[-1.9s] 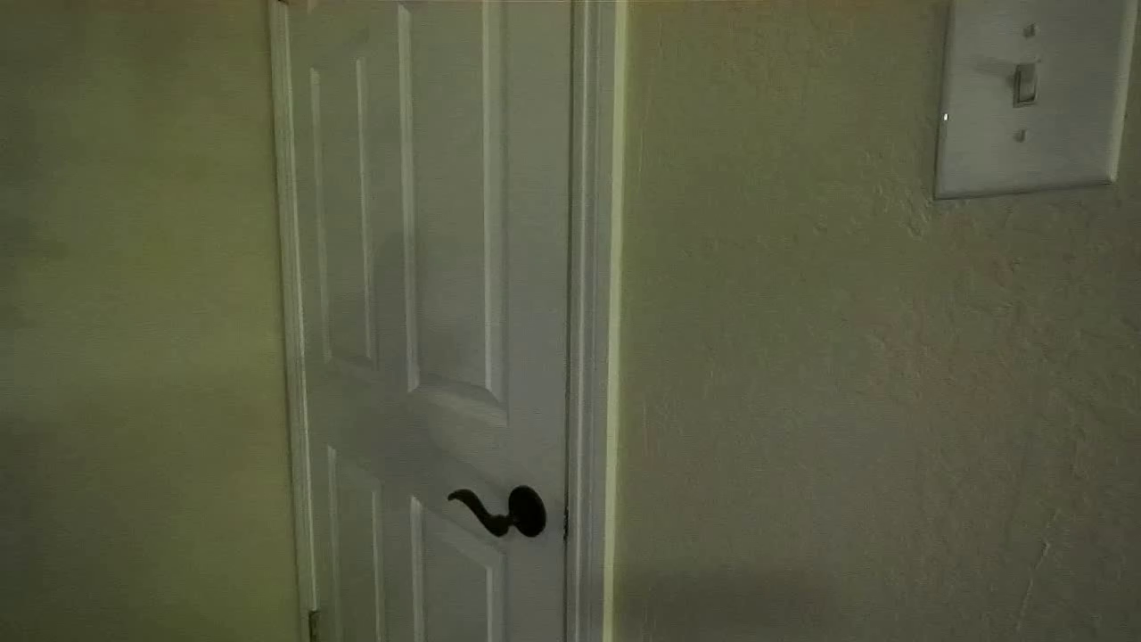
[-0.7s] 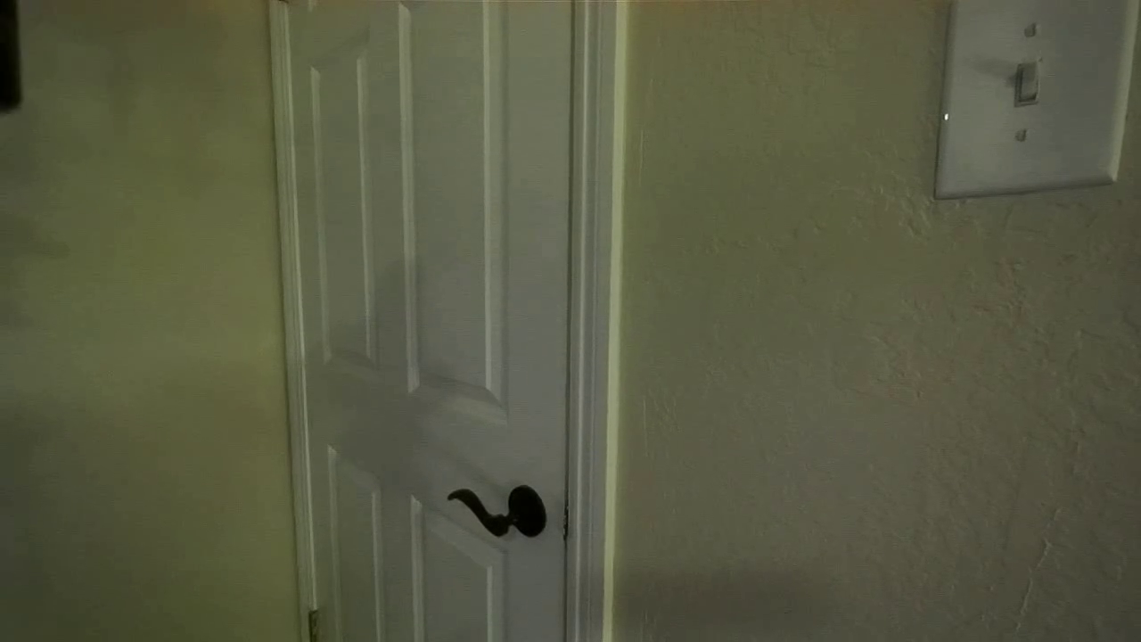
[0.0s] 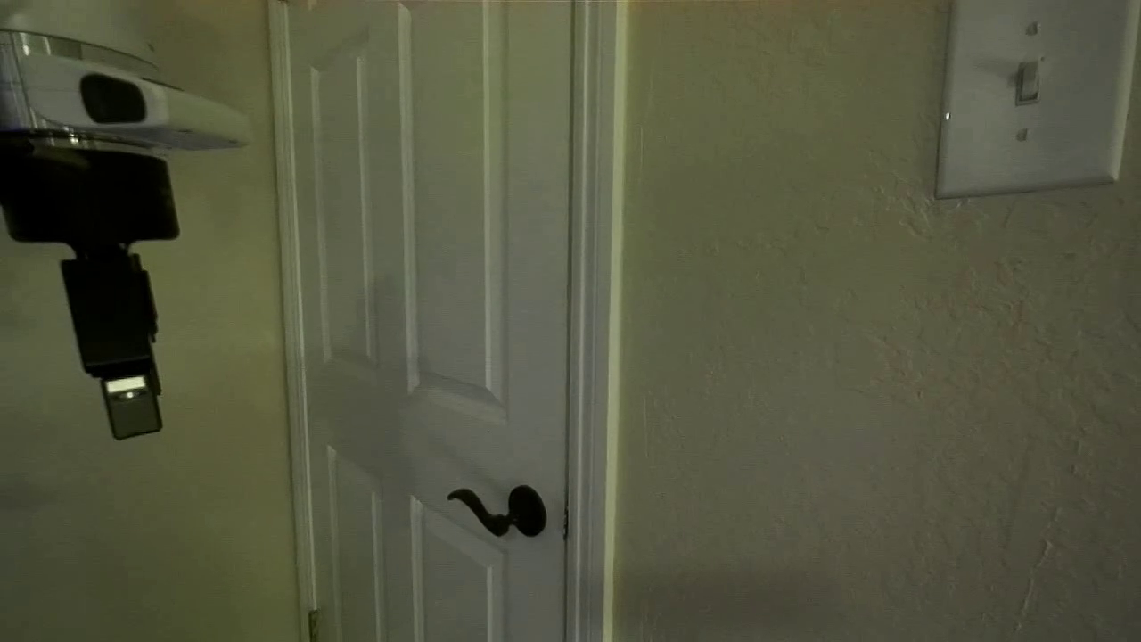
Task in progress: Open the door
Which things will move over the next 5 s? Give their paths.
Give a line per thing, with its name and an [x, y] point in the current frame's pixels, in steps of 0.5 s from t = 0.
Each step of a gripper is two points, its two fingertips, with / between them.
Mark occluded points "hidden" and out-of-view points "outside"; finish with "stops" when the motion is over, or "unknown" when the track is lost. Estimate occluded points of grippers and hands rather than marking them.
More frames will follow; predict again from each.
gripper: [145, 429]/[148, 396] [147, 431]/[151, 397] [182, 497]/[210, 444] [301, 531]/[336, 472] [400, 526]/[434, 469] [434, 522]/[463, 474] [455, 506]/[467, 484] [455, 510]/[462, 496] [446, 548]/[450, 542] outside [378, 568]/[392, 540]

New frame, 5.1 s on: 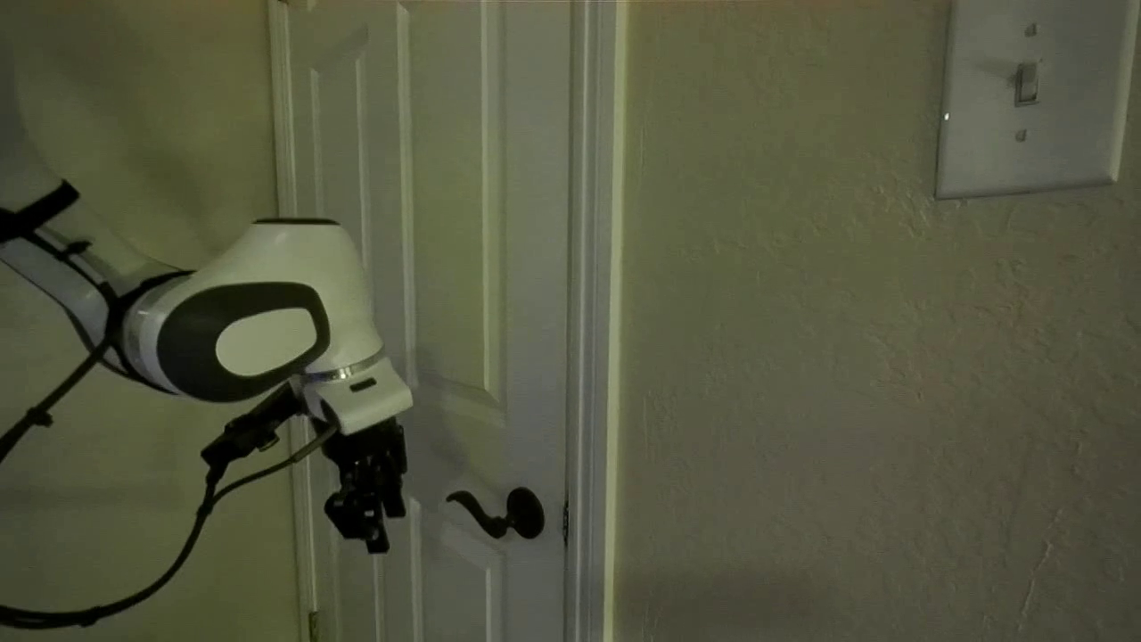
gripper: [382, 549]/[397, 517] [416, 491]/[436, 440] [443, 497]/[460, 447] [460, 512]/[473, 472] [465, 516]/[471, 498] [462, 518]/[463, 514] [462, 513]/[467, 495] [464, 528]/[474, 491] [468, 528]/[473, 509] stops

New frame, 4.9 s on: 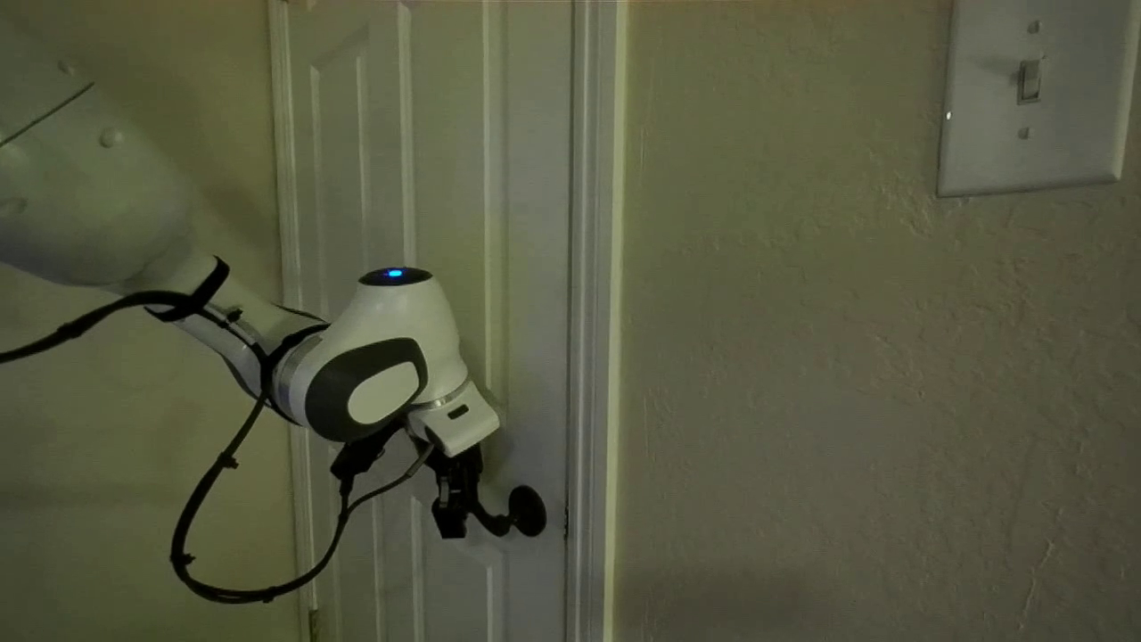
gripper: [472, 522]/[473, 517] [470, 523]/[474, 507] [438, 498]/[450, 459] [410, 475]/[429, 430] [430, 501]/[450, 454] [443, 523]/[459, 480] [460, 521]/[469, 491] [465, 512]/[470, 498] [463, 518]/[463, 517] stops

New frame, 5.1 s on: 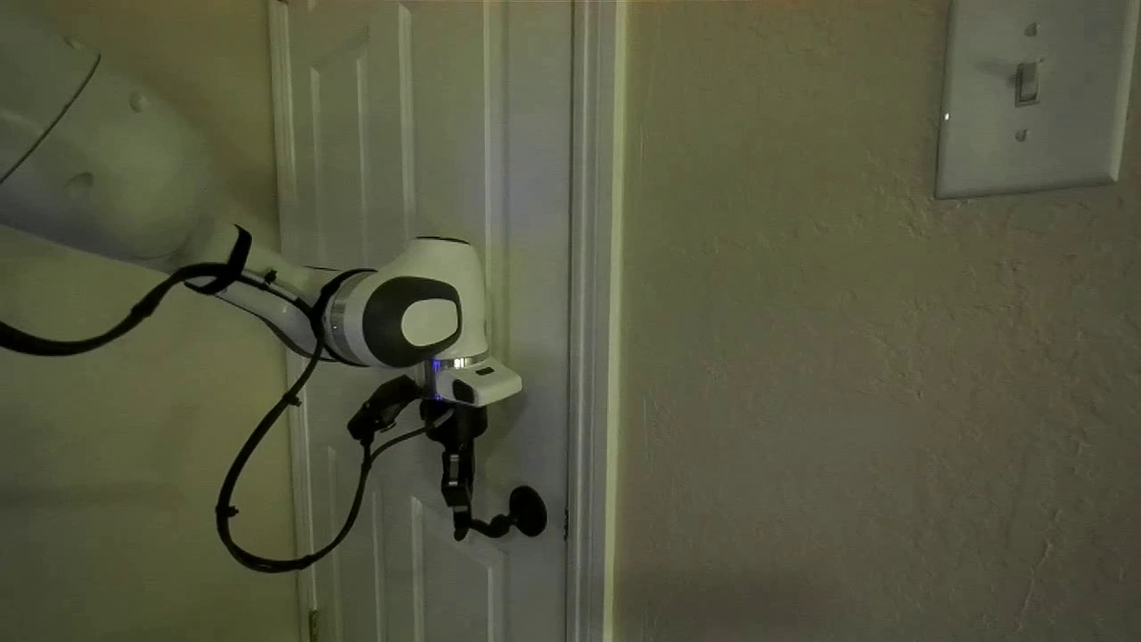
white panel door with dark lever handle: [435, 317] [435, 317] [435, 317] [435, 317] [435, 317] [435, 317] [435, 317] [432, 317] [418, 317] [394, 317] [369, 317]
gripper: [466, 526]/[466, 526] [466, 531]/[466, 530] [467, 527]/[467, 526] [477, 489]/[477, 488] [479, 492]/[479, 491] [478, 507]/[478, 506] [479, 517]/[480, 516] [482, 525]/[482, 524] [448, 568]/[448, 566] [376, 566]/[376, 565] [303, 526]/[305, 512]

